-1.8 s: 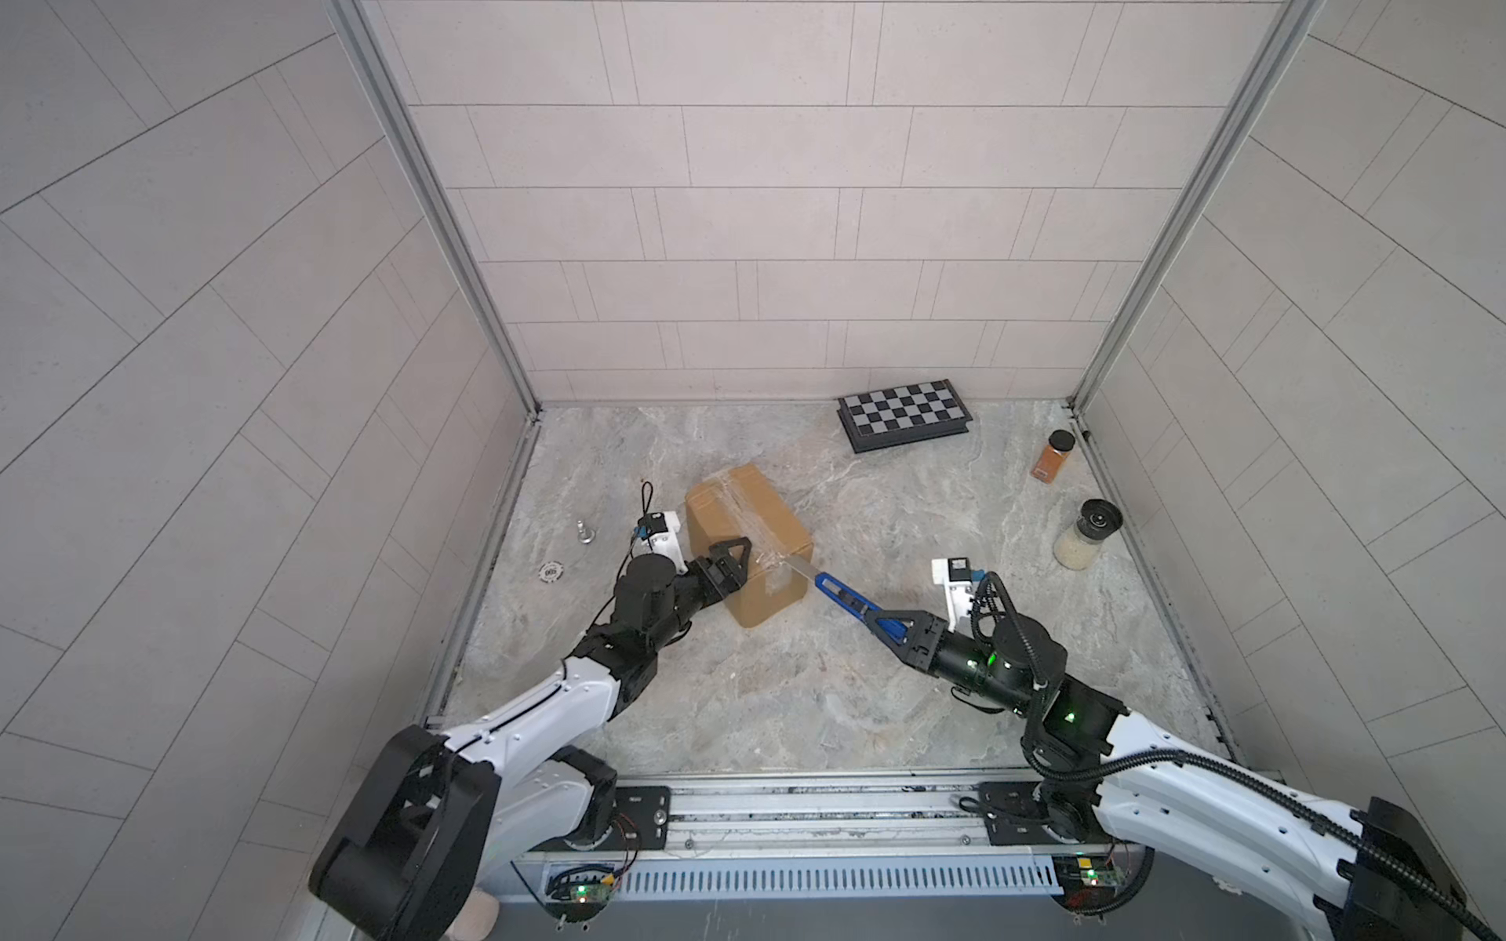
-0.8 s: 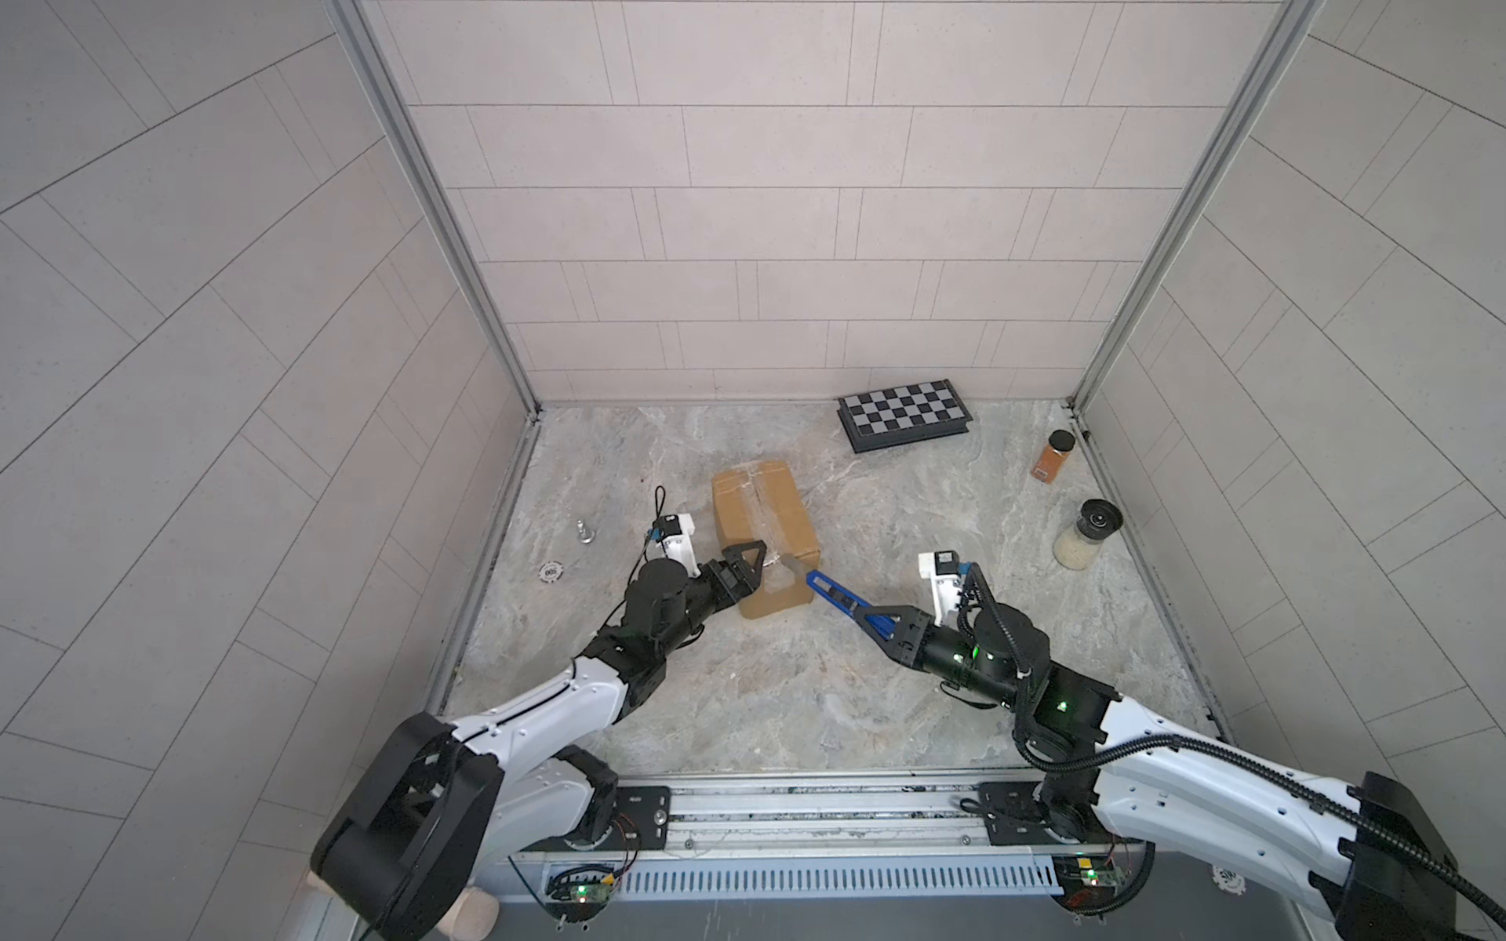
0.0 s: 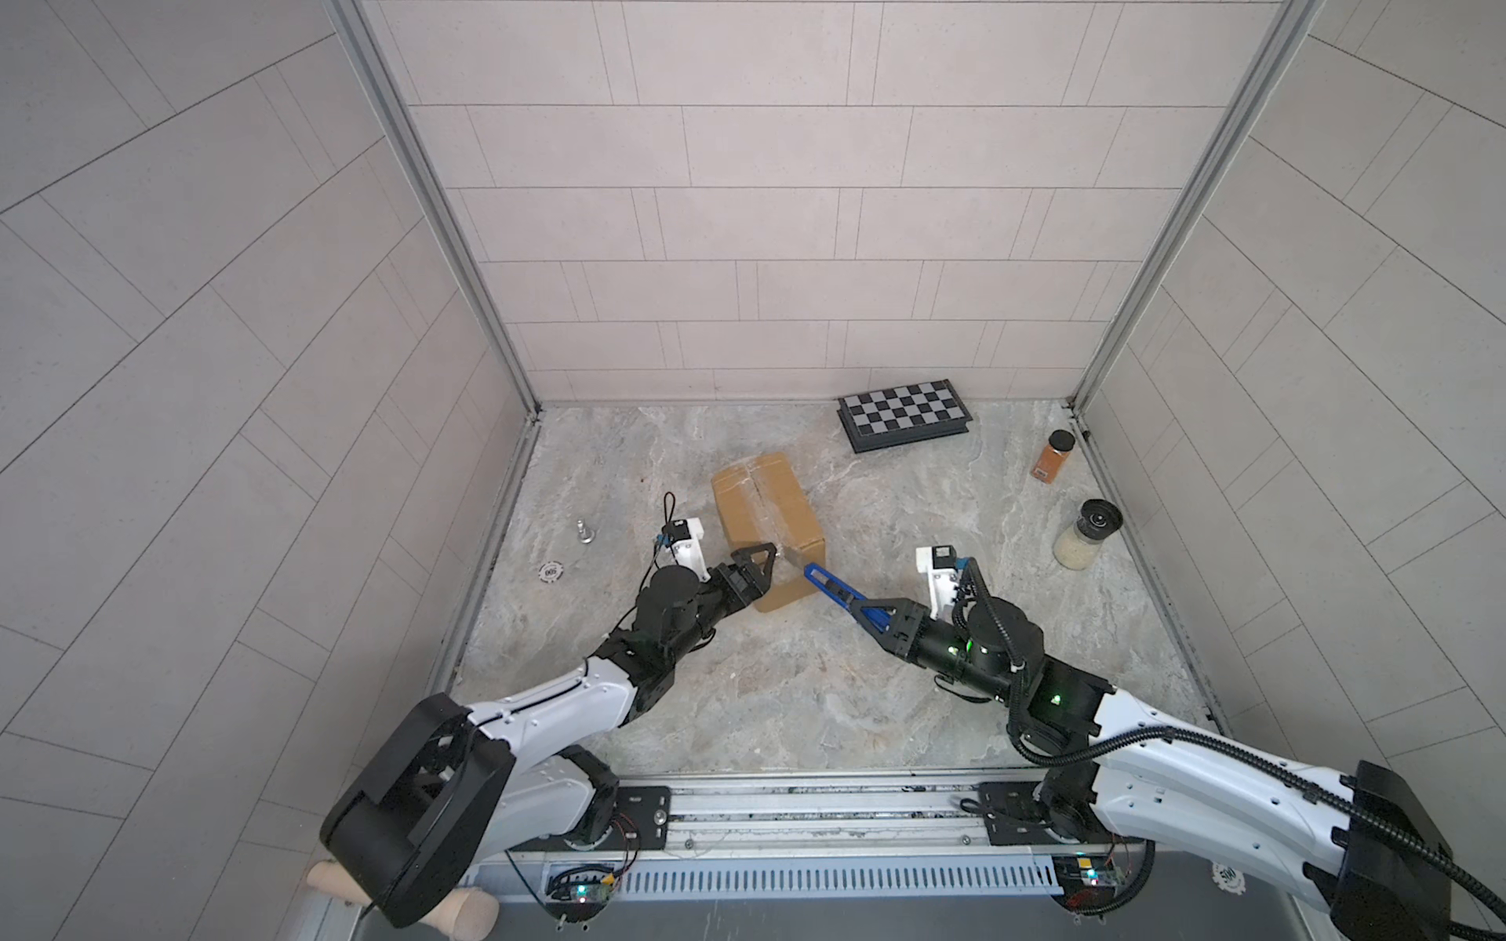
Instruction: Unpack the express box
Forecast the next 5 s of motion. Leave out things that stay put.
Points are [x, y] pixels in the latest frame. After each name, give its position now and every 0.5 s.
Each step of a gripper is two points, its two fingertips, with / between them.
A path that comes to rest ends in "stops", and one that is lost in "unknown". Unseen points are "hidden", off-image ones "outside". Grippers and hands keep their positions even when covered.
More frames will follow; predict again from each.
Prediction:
blue utility knife: [842, 593] [835, 590] [825, 589] [816, 595] [810, 604] [816, 592] [837, 580] [864, 577] [873, 580] [909, 572] [904, 520]
left gripper: [774, 546]/[769, 583] [777, 546]/[772, 585] [779, 545]/[774, 586] [772, 543]/[767, 588] [759, 541]/[754, 593] [780, 560]/[779, 605] [793, 567]/[793, 611] [784, 528]/[780, 582] [801, 506]/[795, 557] stops
right gripper: [864, 600]/[854, 614] [854, 597]/[845, 611] [844, 596]/[836, 610] [837, 600]/[830, 614] [835, 604]/[828, 618] [837, 592]/[830, 606] [855, 580]/[848, 595] [884, 577]/[877, 593] [895, 581]/[886, 596] [929, 576]/[920, 590] [921, 523]/[914, 538]

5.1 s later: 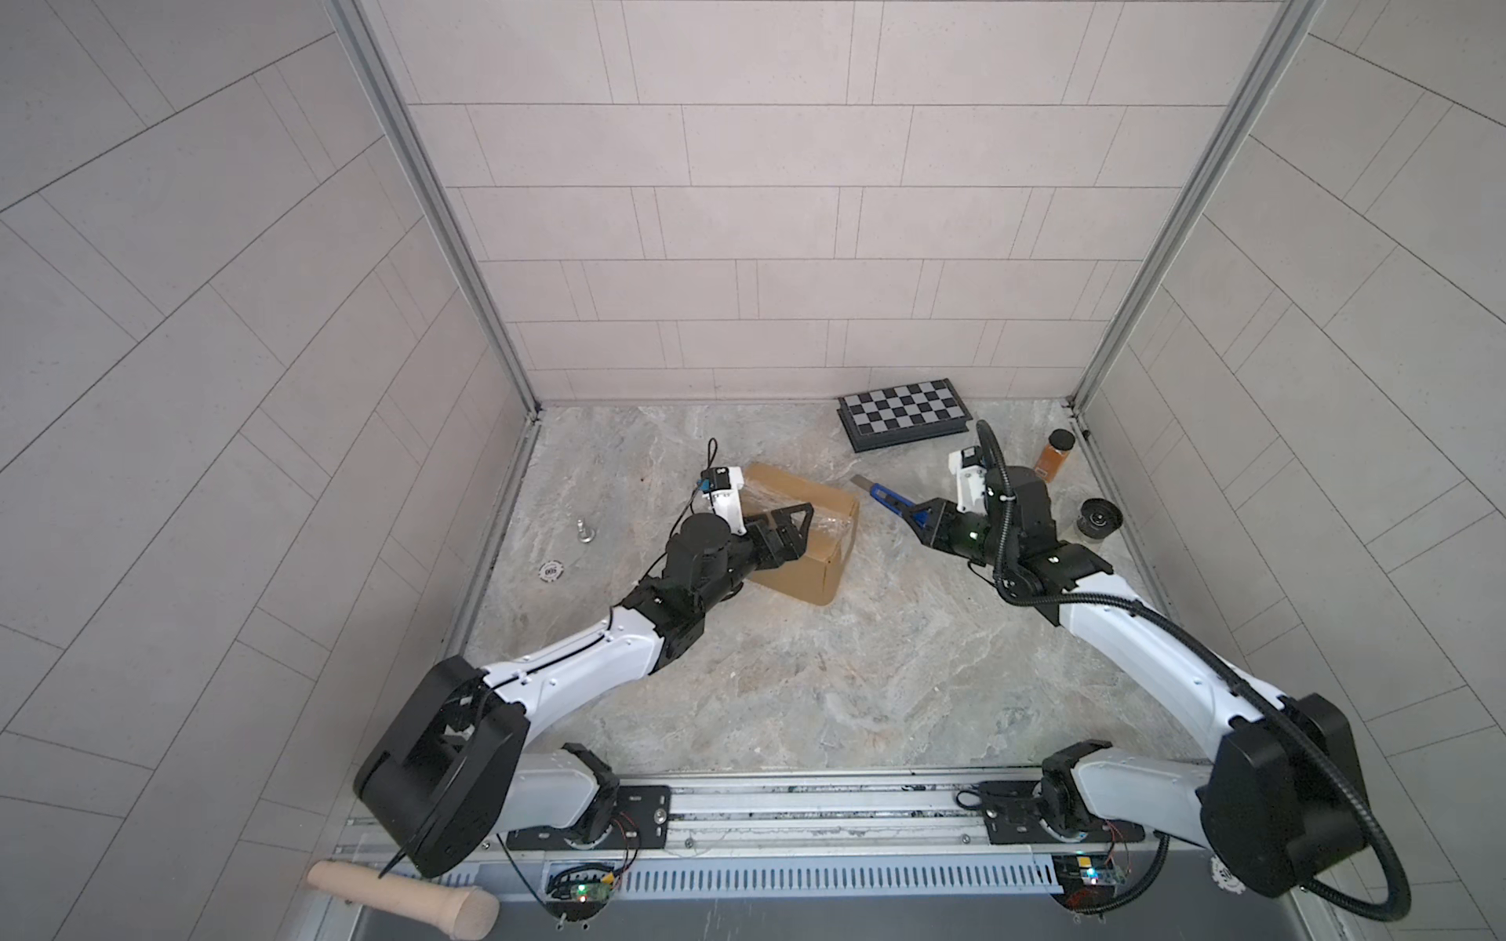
blue utility knife: [897, 503] [875, 518] [917, 542] [920, 575] stops
right gripper: [913, 506]/[906, 520] [894, 518]/[887, 532] [938, 548]/[929, 563] [939, 580]/[929, 594] stops

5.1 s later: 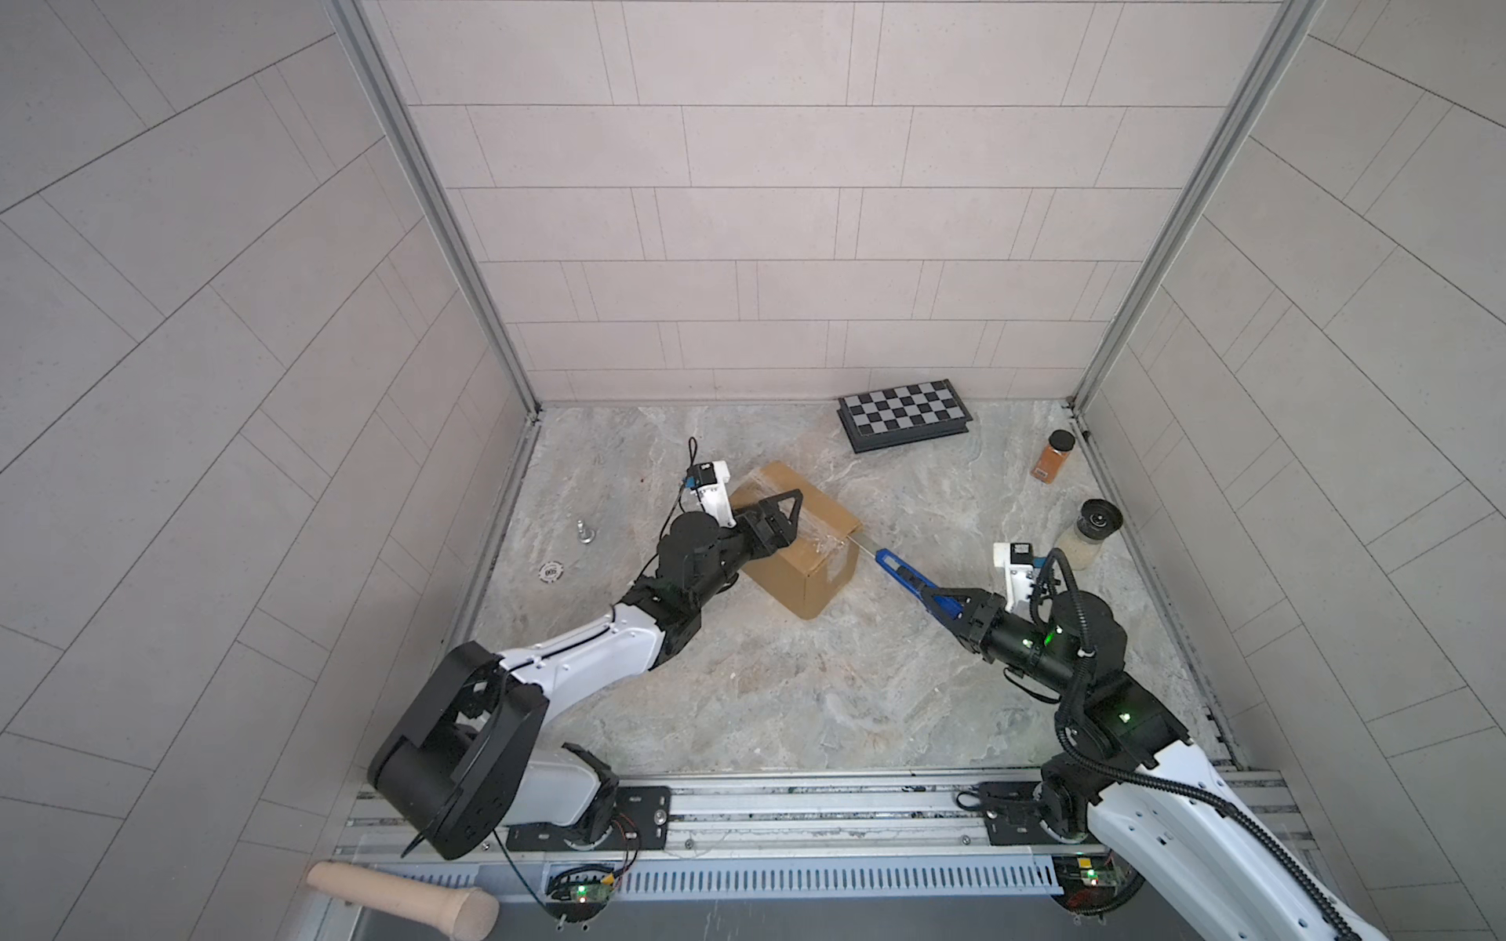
left gripper: [800, 492]/[795, 539] [800, 492]/[795, 539] [800, 492]/[795, 539] [800, 492]/[795, 539] [800, 492]/[795, 539] [800, 492]/[795, 539] [800, 490]/[795, 537] [800, 491]/[795, 538] [787, 502]/[783, 550] [770, 516]/[767, 564] [753, 529]/[751, 579]
right gripper: [934, 588]/[925, 602] [934, 588]/[925, 602] [934, 590]/[925, 605] [933, 589]/[923, 603] [928, 585]/[919, 599] [923, 584]/[914, 598] [909, 587]/[900, 601] [946, 582]/[936, 597] [943, 564]/[939, 584] [927, 543]/[931, 571] [911, 522]/[922, 558]

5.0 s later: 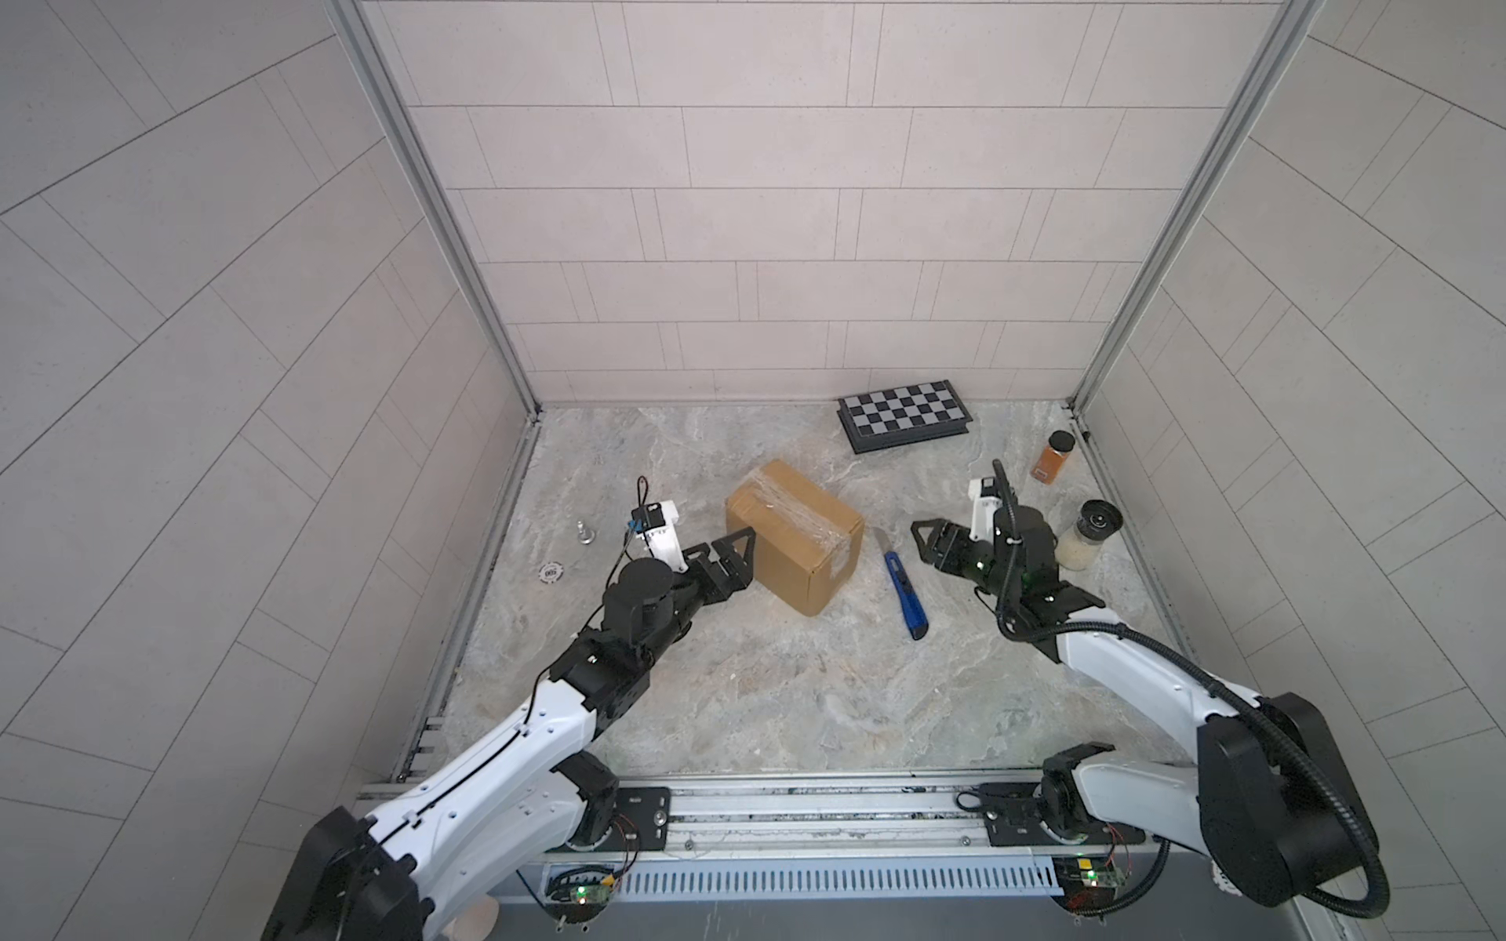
right gripper: [911, 522]/[922, 558] [826, 506]/[847, 532] [824, 513]/[842, 548] [784, 527]/[800, 569] [769, 527]/[788, 565] [768, 520]/[788, 560] [766, 513]/[788, 555] [765, 506]/[788, 550] [783, 499]/[799, 539] [798, 494]/[807, 529] [781, 487]/[795, 520]

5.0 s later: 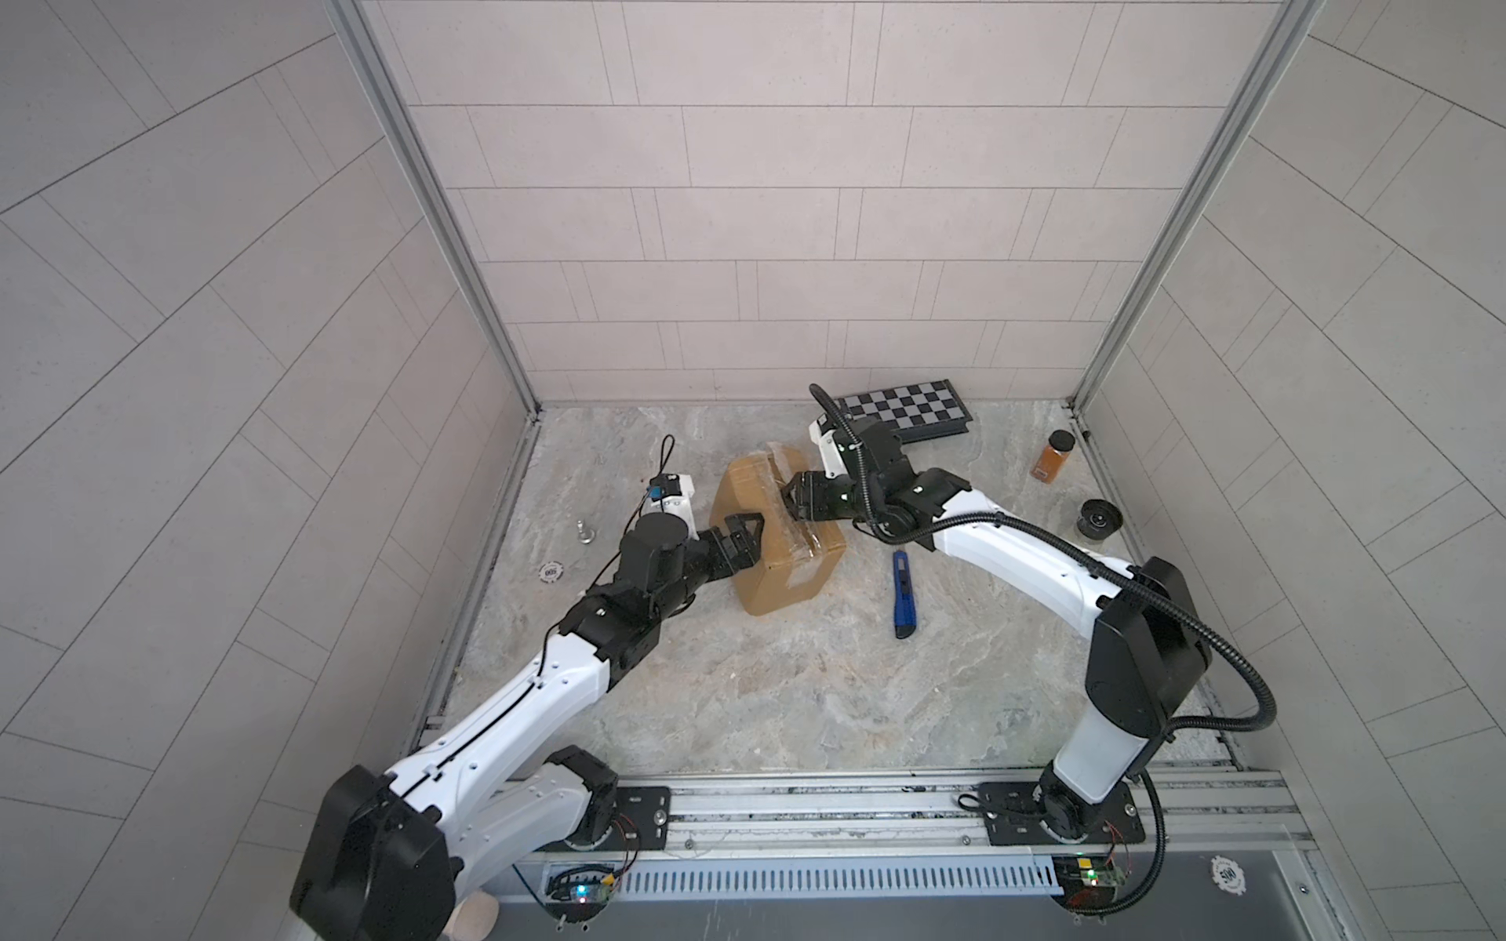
brown cardboard box: [779, 529] [781, 543] [781, 550] [781, 550] [781, 550] [784, 550] [779, 549] [755, 550] stops
right gripper: [781, 487]/[795, 520] [779, 503]/[788, 539] [798, 482]/[814, 518] [772, 496]/[788, 541] [773, 520]/[796, 559] [812, 515]/[829, 549] [843, 518]/[854, 553] [821, 536]/[838, 570] stops

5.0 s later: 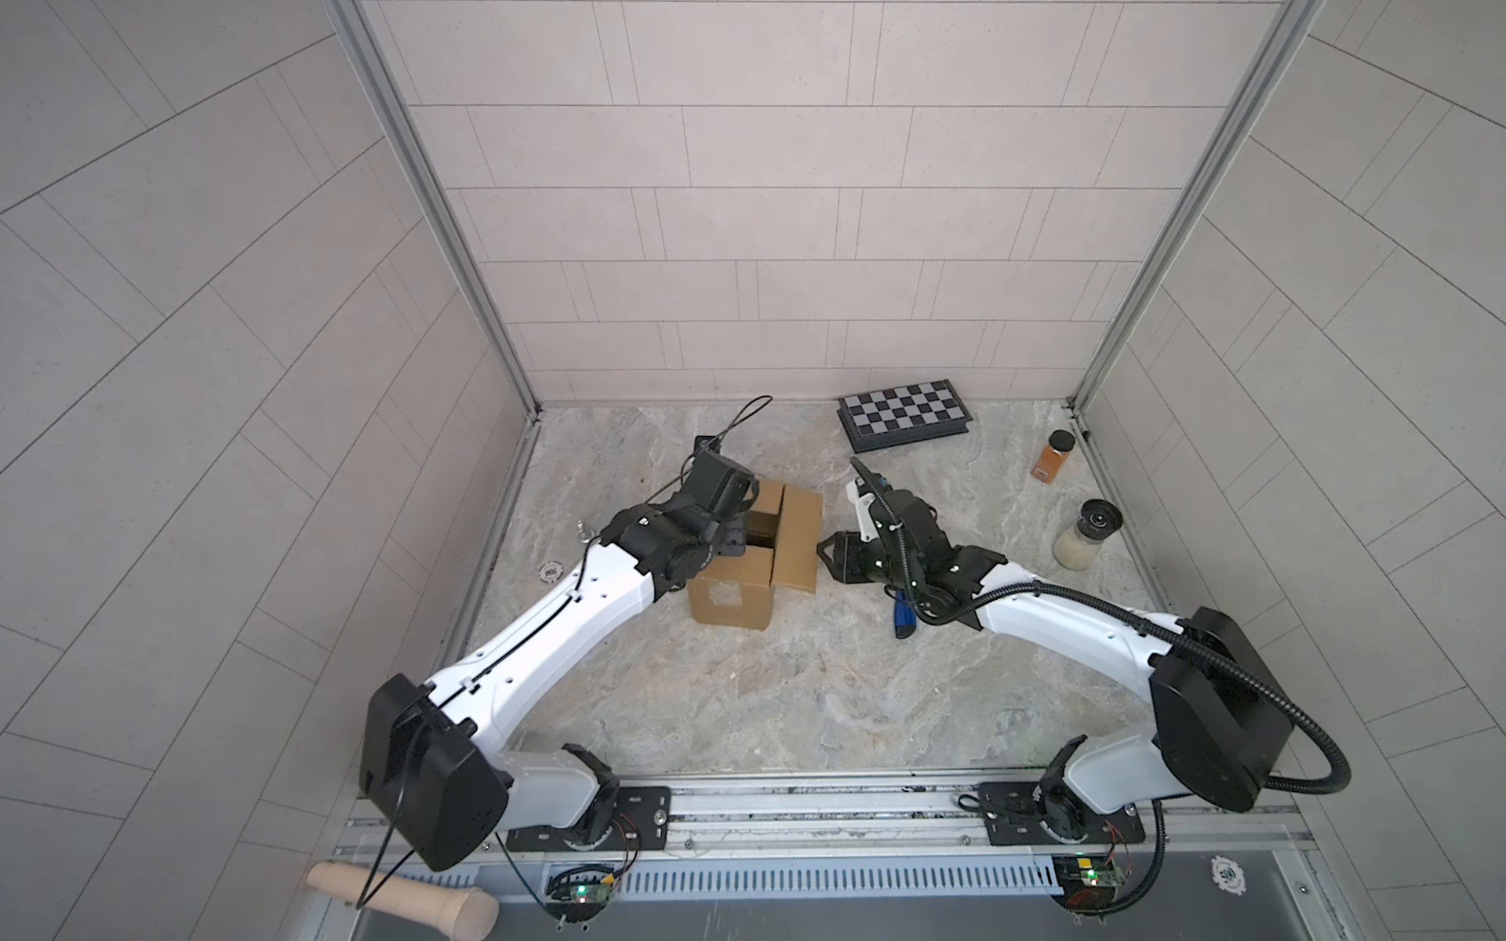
brown cardboard box: [746, 550] [748, 548] [743, 550] [739, 548] [739, 548] [739, 548] [736, 550] [759, 548] [775, 548] stops
left gripper: [746, 518]/[739, 555] [718, 510]/[718, 555] [705, 510]/[703, 555] [697, 504]/[691, 545] [734, 496]/[734, 543] [762, 520]/[756, 557] [734, 520]/[729, 557] [720, 516]/[720, 560] stops
right gripper: [817, 546]/[835, 581] [805, 466]/[828, 515] [765, 516]/[787, 556] [774, 530]/[793, 570] [774, 532]/[791, 572] [770, 532]/[789, 574] [769, 535]/[787, 574] [764, 523]/[778, 563] [751, 531]/[769, 571] [745, 533]/[761, 573] [742, 532]/[755, 572]

